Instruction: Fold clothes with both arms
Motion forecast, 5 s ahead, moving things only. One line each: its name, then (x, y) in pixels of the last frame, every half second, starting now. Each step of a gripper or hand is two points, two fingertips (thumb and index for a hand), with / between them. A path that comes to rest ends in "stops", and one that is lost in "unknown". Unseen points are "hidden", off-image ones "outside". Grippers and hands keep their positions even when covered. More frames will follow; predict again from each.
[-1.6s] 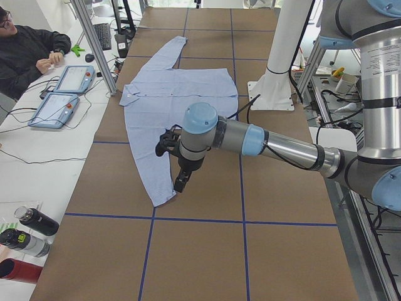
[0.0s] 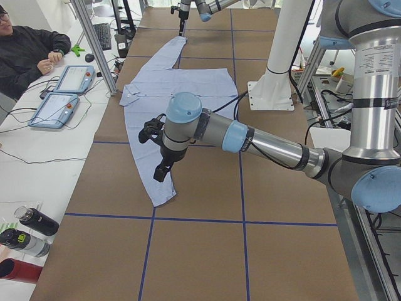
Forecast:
robot's right gripper: (180, 36)/(180, 33) (184, 39)/(184, 36) (185, 41)/(185, 38) (184, 40)/(184, 40) (178, 40)/(178, 40) (165, 45)/(165, 45) (161, 67)/(161, 67) (161, 86)/(161, 85) (167, 97)/(167, 96) (167, 105)/(167, 100) (159, 98)/(161, 88)

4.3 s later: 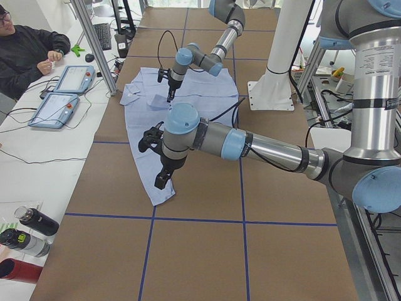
robot's left gripper: (162, 186)/(175, 167) (160, 186)/(173, 166) (155, 181)/(169, 163) (155, 177)/(170, 160) (156, 179)/(169, 161) (154, 188)/(164, 171) (160, 200)/(168, 182) (163, 203)/(169, 185) (165, 197)/(169, 179) (167, 196)/(172, 180) (168, 197)/(172, 184)
robot's right gripper: (168, 102)/(168, 100) (164, 105)/(166, 95) (156, 86)/(157, 76) (157, 63)/(157, 54) (170, 39)/(167, 31) (188, 24)/(184, 18) (196, 19)/(192, 13) stops

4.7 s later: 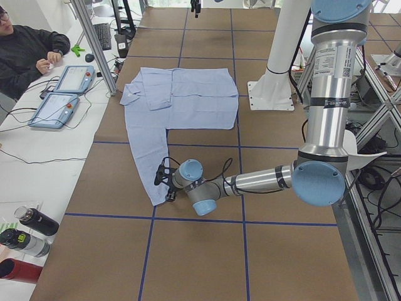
light blue long-sleeved shirt: (170, 113) (170, 113) (170, 113) (171, 111) (174, 108) (176, 105) (178, 102) (180, 99) stops
robot's left gripper: (167, 197)/(172, 181) (168, 198)/(172, 184) (170, 194)/(171, 188) (174, 182)/(175, 180) (168, 159)/(169, 158) (161, 121)/(161, 120) (169, 91)/(169, 91) (167, 73)/(167, 72) (176, 72)/(176, 71) (186, 74)/(183, 64) (183, 78)/(181, 67)

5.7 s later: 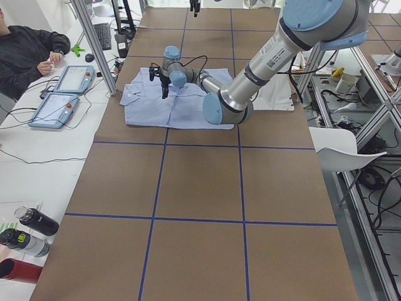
human hand on the left: (51, 63)/(53, 66) (50, 60)/(52, 63) (48, 57)/(50, 60) (44, 52)/(46, 55) (29, 39)/(29, 39) (14, 25)/(11, 23) (28, 42)/(28, 42) (46, 63)/(49, 67) (50, 65)/(52, 68) (51, 63)/(53, 67) (51, 61)/(53, 65)
human hand on the right: (51, 58)/(54, 63) (50, 57)/(52, 62) (50, 55)/(49, 60) (47, 53)/(45, 56) (33, 41)/(29, 40) (19, 28)/(14, 23) (32, 39)/(31, 40) (48, 52)/(53, 60) (52, 56)/(57, 62) stops
robot's left gripper: (164, 98)/(163, 87) (167, 101)/(167, 90) (176, 94)/(176, 83) (180, 79)/(180, 67) (183, 76)/(183, 64) (189, 81)/(189, 69) (196, 85)/(197, 73) (208, 92)/(210, 79) (221, 108)/(222, 95) (225, 123)/(225, 111) (226, 129)/(226, 118)
robot's right gripper: (195, 18)/(191, 12) (195, 18)/(191, 12) (195, 18)/(192, 12) (195, 18)/(192, 12) (195, 17)/(192, 12) (194, 18)/(192, 13) (200, 29)/(199, 23) (214, 43)/(214, 38) (226, 54)/(226, 48) stops

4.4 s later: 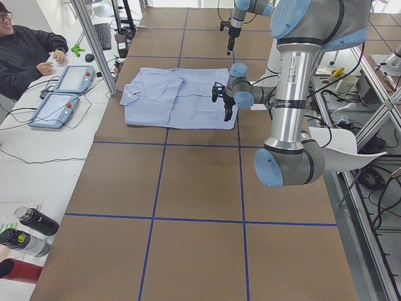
human hand on the right: (54, 57)/(58, 62) (53, 57)/(57, 62) (53, 57)/(57, 62) (54, 57)/(59, 63) (55, 58)/(60, 64) (56, 59)/(60, 65) (56, 60)/(61, 66) (55, 59)/(61, 65) (56, 59)/(62, 65) (58, 59)/(64, 65) (60, 60)/(67, 65)
robot's left gripper: (225, 120)/(225, 108) (226, 129)/(226, 117) (227, 129)/(227, 121) (228, 129)/(228, 122) (228, 129)/(228, 124) (229, 130)/(229, 125) (231, 129)/(231, 125) (232, 126)/(232, 126) (234, 123)/(234, 123) (236, 120)/(236, 120) (236, 120)/(236, 120)
robot's right gripper: (228, 55)/(228, 49) (228, 55)/(228, 49) (228, 55)/(228, 49) (227, 55)/(227, 49) (227, 55)/(227, 49) (227, 55)/(228, 49) (227, 55)/(228, 49) (227, 55)/(228, 49) (227, 55)/(228, 49) (228, 58)/(229, 51) (229, 64)/(230, 60)

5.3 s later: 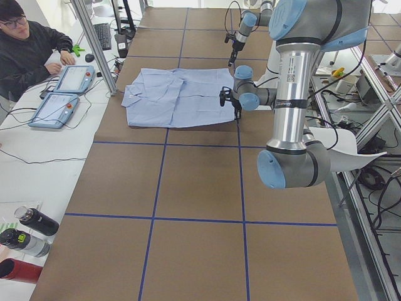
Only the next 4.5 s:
light blue long-sleeved shirt: (182, 98) (182, 98) (182, 98) (182, 98) (182, 98) (182, 98) (184, 97) (192, 93) (200, 89) (193, 93)
human hand on the left: (59, 65)/(61, 68) (55, 63)/(57, 67) (52, 61)/(55, 64) (54, 57)/(57, 60) (57, 57)/(59, 61) (59, 58)/(62, 61) (61, 58)/(64, 62) (62, 58)/(64, 62) stops
human hand on the right: (61, 60)/(68, 65) (55, 59)/(60, 63) (51, 57)/(55, 62) (53, 55)/(57, 59) (55, 55)/(60, 59) (57, 55)/(62, 59) (59, 55)/(64, 59) (60, 54)/(65, 58) (61, 53)/(66, 57) (62, 56)/(67, 61)
robot's left gripper: (236, 120)/(236, 120) (236, 120)/(236, 120) (236, 120)/(236, 120) (236, 119)/(236, 119) (236, 119)/(236, 119) (236, 119)/(236, 119) (236, 118)/(236, 118) (240, 106)/(240, 106) (254, 90)/(254, 90) (227, 91)/(227, 91)
robot's right gripper: (229, 67)/(229, 64) (228, 68)/(229, 66) (229, 70)/(229, 68) (229, 70)/(229, 68) (228, 71)/(228, 69) (228, 71)/(228, 70) (227, 69)/(227, 69) (234, 57)/(234, 57) (240, 37)/(240, 37) (222, 44)/(222, 44)

